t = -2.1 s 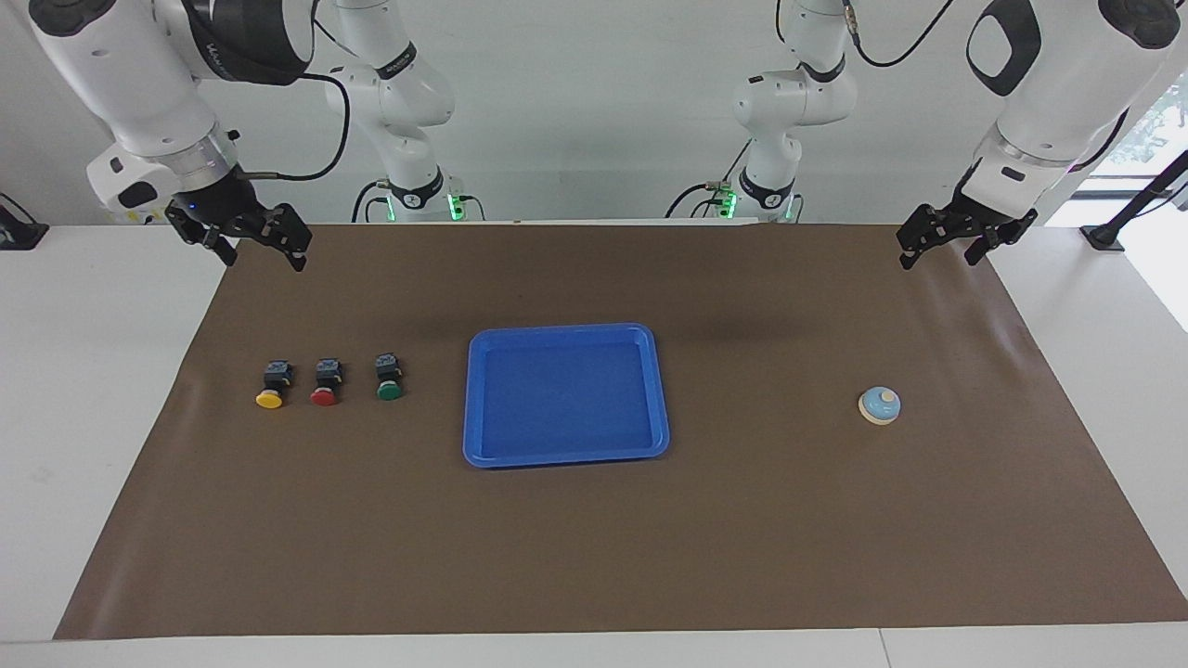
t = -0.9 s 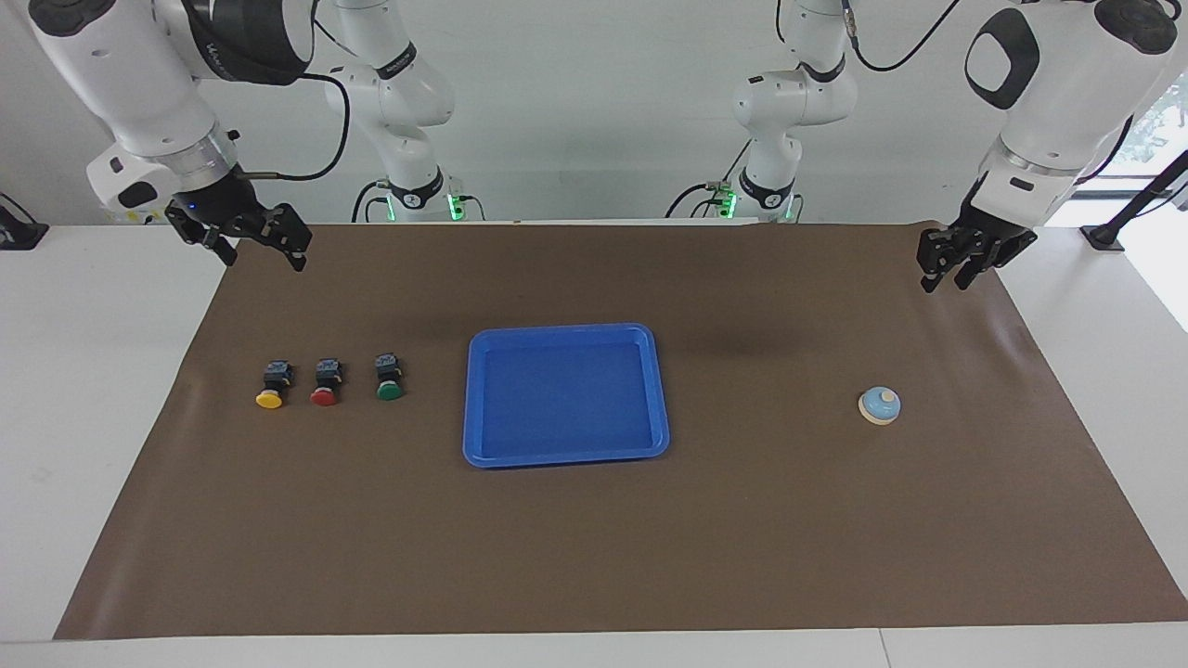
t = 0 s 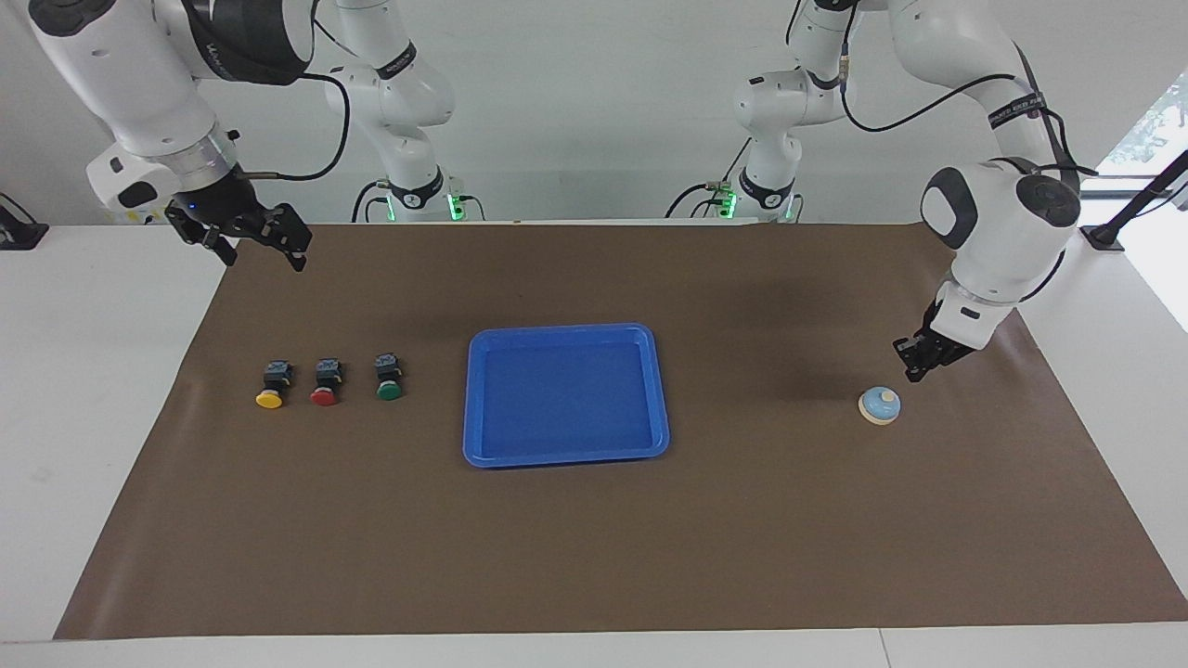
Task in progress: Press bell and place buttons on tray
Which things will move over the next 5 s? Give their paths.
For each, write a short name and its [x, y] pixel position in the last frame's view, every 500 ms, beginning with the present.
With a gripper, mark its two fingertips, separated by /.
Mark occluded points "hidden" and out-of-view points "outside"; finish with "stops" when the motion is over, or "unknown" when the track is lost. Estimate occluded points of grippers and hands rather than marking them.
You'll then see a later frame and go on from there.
robot's left gripper: [919, 377]/[920, 377] [902, 389]/[902, 389] [891, 394]/[896, 393] [887, 368]/[930, 362] [897, 294]/[953, 287] [898, 260]/[955, 253] [894, 252]/[952, 247] [896, 258]/[954, 252] [896, 264]/[954, 258] [898, 263]/[957, 257] [903, 257]/[962, 251]
robot's right gripper: [233, 260]/[298, 265] [233, 260]/[298, 265] [233, 260]/[298, 265] [233, 260]/[298, 265] [233, 260]/[298, 265] [233, 260]/[298, 265] [233, 260]/[298, 265] [220, 258]/[284, 266] [198, 300]/[257, 311] [217, 373]/[271, 384] [231, 368]/[284, 371]

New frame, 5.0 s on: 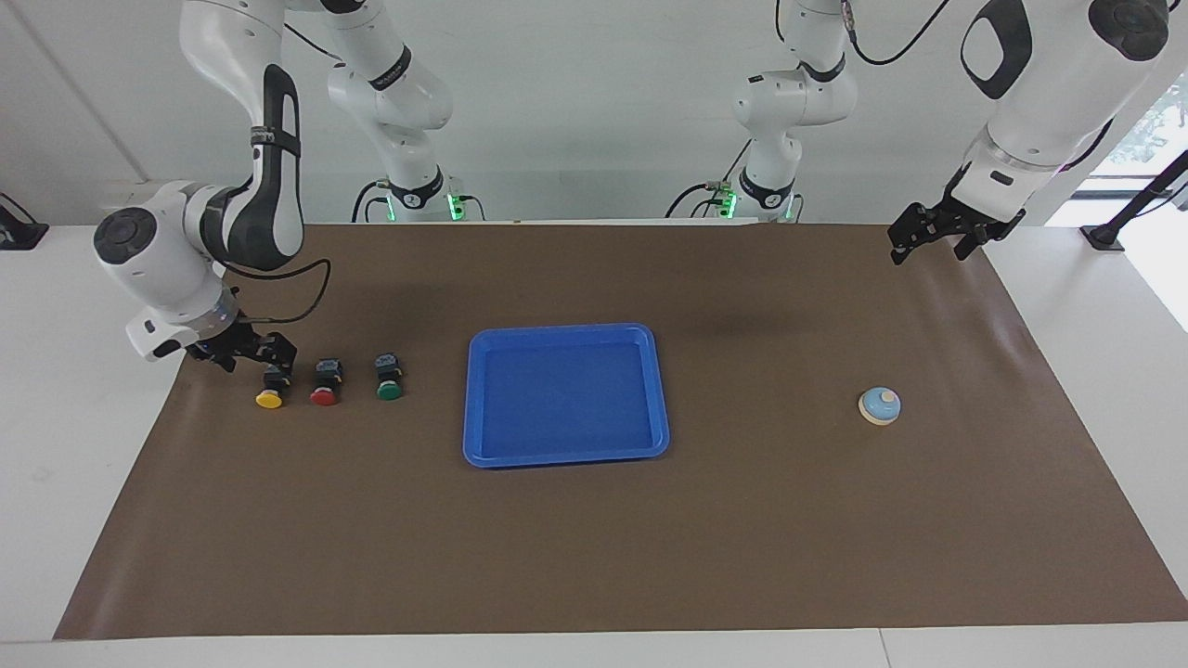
yellow push button: [273, 384] [273, 384] [273, 384] [272, 385] [293, 390] [351, 394] [486, 390] [512, 403] stops
robot's right gripper: [232, 367]/[285, 370] [240, 367]/[293, 365] [242, 370]/[293, 368] [255, 375]/[285, 374] [255, 379]/[280, 378] [346, 384]/[372, 384] [480, 381]/[503, 382] [499, 390]/[521, 391] [483, 386]/[521, 390] [345, 393]/[402, 395] [280, 378]/[334, 379]

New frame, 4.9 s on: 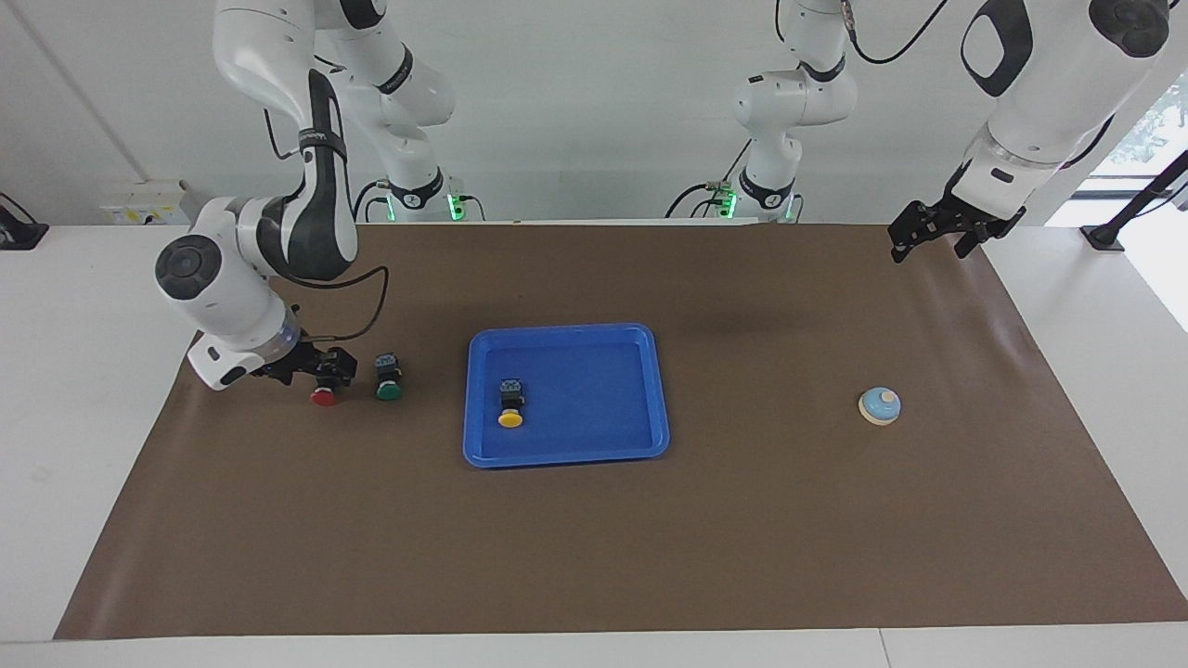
red push button: [327, 382] [327, 382] [327, 382] [325, 383] [356, 383] [466, 383] [551, 396] [557, 406] stops
robot's right gripper: [289, 380]/[344, 381] [290, 375]/[342, 374] [297, 377]/[348, 376] [310, 382]/[349, 380] [315, 384]/[339, 383] [464, 381]/[490, 379] [542, 400]/[566, 397] [547, 407]/[570, 406] [512, 389]/[565, 389] [384, 390]/[442, 391] [350, 392]/[403, 379]

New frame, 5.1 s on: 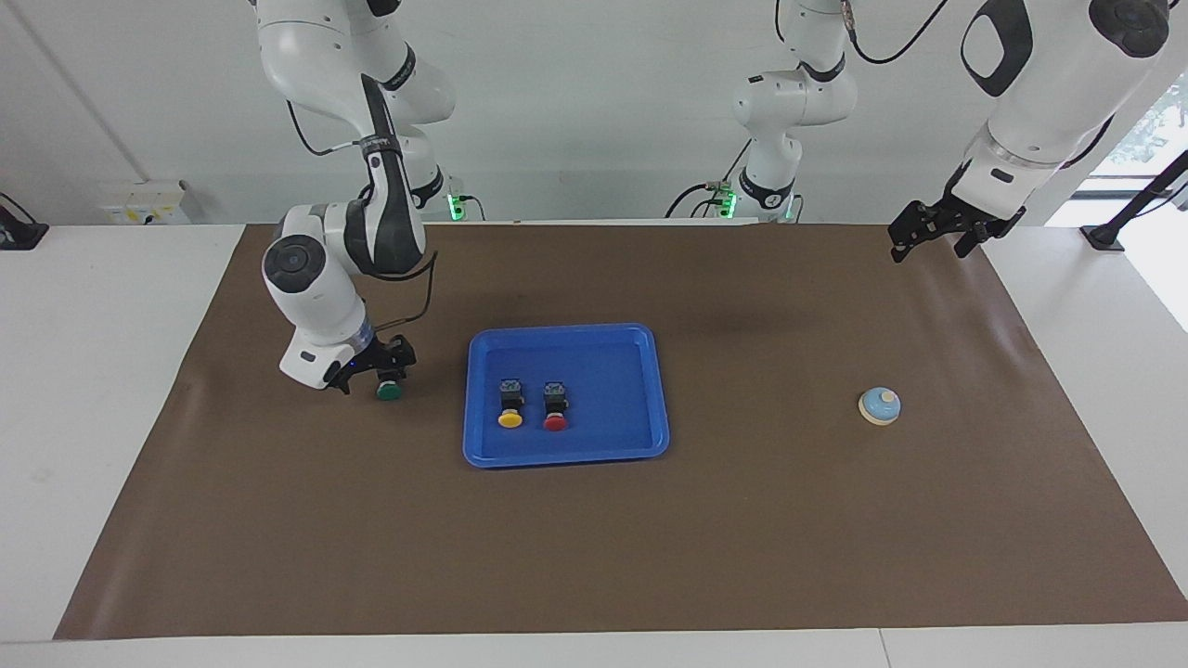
green push button: [388, 377] [388, 377] [389, 377] [396, 376] [436, 368] [551, 375] [597, 391] [602, 402] stops
robot's right gripper: [348, 390]/[400, 375] [358, 386]/[409, 375] [363, 381]/[412, 371] [382, 384]/[404, 381] [427, 375]/[451, 374] [563, 378]/[586, 377] [598, 400]/[620, 400] [586, 407]/[621, 408] [499, 377]/[559, 376] [359, 320]/[427, 312] [278, 265]/[346, 263]

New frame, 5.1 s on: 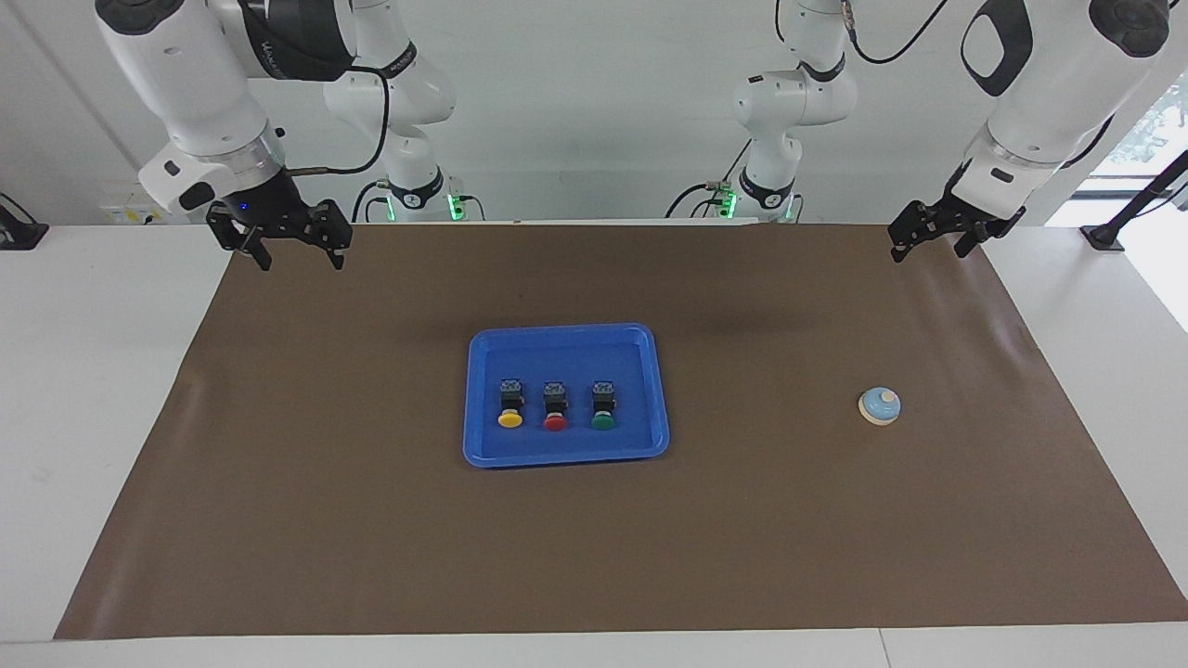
robot's left gripper: [903, 255]/[962, 248] [903, 255]/[962, 248] [902, 255]/[961, 248] [918, 267]/[957, 263] [945, 291]/[946, 291] [929, 365]/[930, 365] [907, 401]/[908, 401] [906, 403]/[907, 403] [938, 351]/[954, 350] [925, 283]/[983, 277] [923, 250]/[983, 245]

